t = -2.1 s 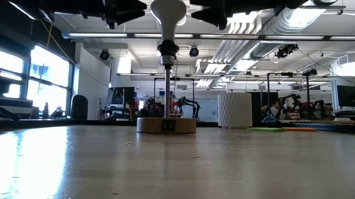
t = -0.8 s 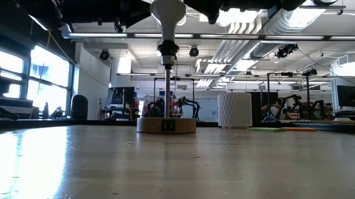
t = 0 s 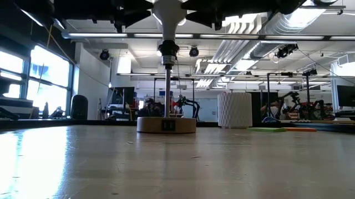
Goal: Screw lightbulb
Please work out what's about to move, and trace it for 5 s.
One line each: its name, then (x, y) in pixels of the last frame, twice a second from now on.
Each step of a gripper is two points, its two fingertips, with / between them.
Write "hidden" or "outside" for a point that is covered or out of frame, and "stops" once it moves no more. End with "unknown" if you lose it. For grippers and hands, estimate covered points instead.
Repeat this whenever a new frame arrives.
white light bulb: (169, 14) (169, 13) (166, 19) (165, 22) (166, 22) (166, 23) (166, 24) stops
lamp with round wooden base: (167, 97) (158, 96) (152, 96) (163, 98) stops
robot's left gripper: (152, 14)/(154, 7) (153, 14)/(155, 7) (151, 23)/(155, 17) (152, 30)/(155, 24) (156, 60)/(160, 58) (154, 41)/(157, 37) (160, 39)/(162, 36) (159, 49)/(162, 47) (159, 45)/(163, 42) (160, 44)/(164, 40) (161, 47)/(163, 44)
robot's right gripper: (183, 5)/(186, 16) (183, 2)/(185, 13) outside/(182, 3) (185, 0)/(184, 13) (180, 31)/(182, 40) (179, 28)/(180, 38) (171, 33)/(174, 42) (171, 25)/(170, 37) (172, 41)/(176, 49) (174, 32)/(176, 41) (174, 40)/(175, 47)

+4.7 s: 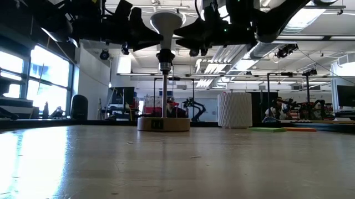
robot's left gripper: (161, 42)/(164, 39) (161, 50)/(162, 49) (162, 43)/(162, 43) (159, 47)/(159, 47) (152, 30)/(152, 30) (151, 16)/(151, 16) (150, 23)/(150, 23) (147, 16)/(147, 16) (154, 17)/(154, 17) (152, 23)/(152, 23) (148, 13)/(148, 13)
robot's right gripper: (175, 33)/(176, 42) (176, 44)/(176, 48) (167, 45)/(167, 45) (171, 51)/(171, 51) (183, 43)/(183, 43) (180, 30)/(180, 30) (178, 28)/(178, 28) (187, 21)/(187, 21) (183, 24)/(183, 24) (182, 15)/(182, 15) (189, 24)/(189, 24)

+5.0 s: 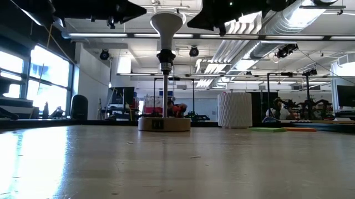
robot's left gripper: (148, 13)/(148, 13) (154, 17)/(154, 17) (152, 26)/(152, 26) (149, 14)/(149, 14) (153, 22)/(153, 22) (151, 30)/(151, 30) (143, 12)/(143, 12) (155, 23)/(155, 23) (152, 32)/(152, 32) (151, 15)/(151, 15) (154, 25)/(154, 25)
robot's right gripper: (189, 24)/(189, 24) (182, 25)/(182, 25) (180, 11)/(180, 11) (185, 25)/(185, 25) (180, 26)/(180, 26) (175, 10)/(175, 10) (186, 25)/(186, 25) (181, 28)/(181, 28) (178, 11)/(178, 11) (185, 27)/(185, 27) (181, 23)/(181, 23)

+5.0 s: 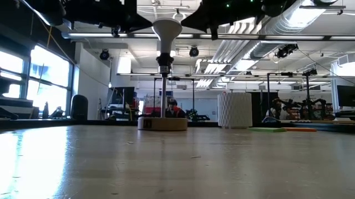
robot's left gripper: (154, 25)/(154, 25) (153, 29)/(153, 29) (151, 19)/(151, 19) (152, 23)/(152, 23) (151, 23)/(151, 23) (152, 27)/(152, 27) (151, 30)/(151, 30) (144, 22)/(144, 22) (155, 20)/(155, 20) (153, 28)/(153, 28) (147, 14)/(147, 14)
robot's right gripper: (181, 23)/(181, 23) (181, 17)/(181, 17) (186, 30)/(186, 30) (181, 21)/(181, 21) (187, 31)/(187, 31) (180, 30)/(180, 30) (178, 20)/(178, 20) (187, 32)/(187, 32) (183, 31)/(183, 31) (180, 23)/(180, 23) (188, 28)/(188, 28)

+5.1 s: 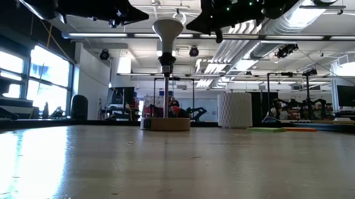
robot's left gripper: (149, 17)/(149, 17) (151, 22)/(151, 22) (147, 30)/(147, 30) (140, 47)/(140, 47) (131, 35)/(131, 35) (144, 25)/(144, 25) (160, 35)/(160, 35) (161, 32)/(161, 32) (154, 32)/(154, 32) (146, 22)/(146, 22) (152, 23)/(152, 23)
robot's right gripper: (187, 27)/(187, 27) (179, 28)/(179, 28) (180, 16)/(180, 16) (191, 34)/(191, 34) (186, 18)/(186, 18) (183, 10)/(183, 10) (179, 15)/(179, 15) (180, 20)/(180, 20) (184, 30)/(184, 30) (179, 18)/(179, 18) (179, 18)/(179, 18)

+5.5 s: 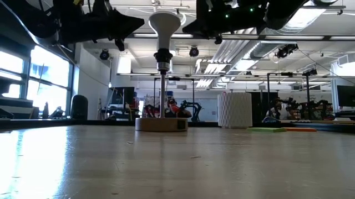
white light bulb: (164, 27) (163, 27) (163, 27) (162, 28) (160, 29) (158, 30) (158, 30) (157, 30) (154, 31) stops
lamp with round wooden base: (163, 99) (162, 99) (161, 99) (160, 99) (159, 99) (156, 99) (155, 99) (155, 99) (152, 99) stops
robot's left gripper: (145, 21)/(145, 21) (148, 19)/(148, 19) (151, 4)/(151, 4) (148, 26)/(148, 26) (149, 27)/(149, 27) (152, 14)/(152, 14) (140, 28)/(140, 28) (146, 28)/(146, 28) (147, 17)/(147, 17) (142, 44)/(142, 44) (138, 35)/(138, 35)
robot's right gripper: (184, 30)/(184, 30) (177, 8)/(177, 8) (185, 25)/(185, 25) (177, 9)/(177, 9) (180, 18)/(180, 18) (188, 36)/(188, 36) (178, 12)/(178, 12) (166, 17)/(166, 17) (169, 27)/(169, 27) (170, 22)/(170, 22) (168, 17)/(168, 17)

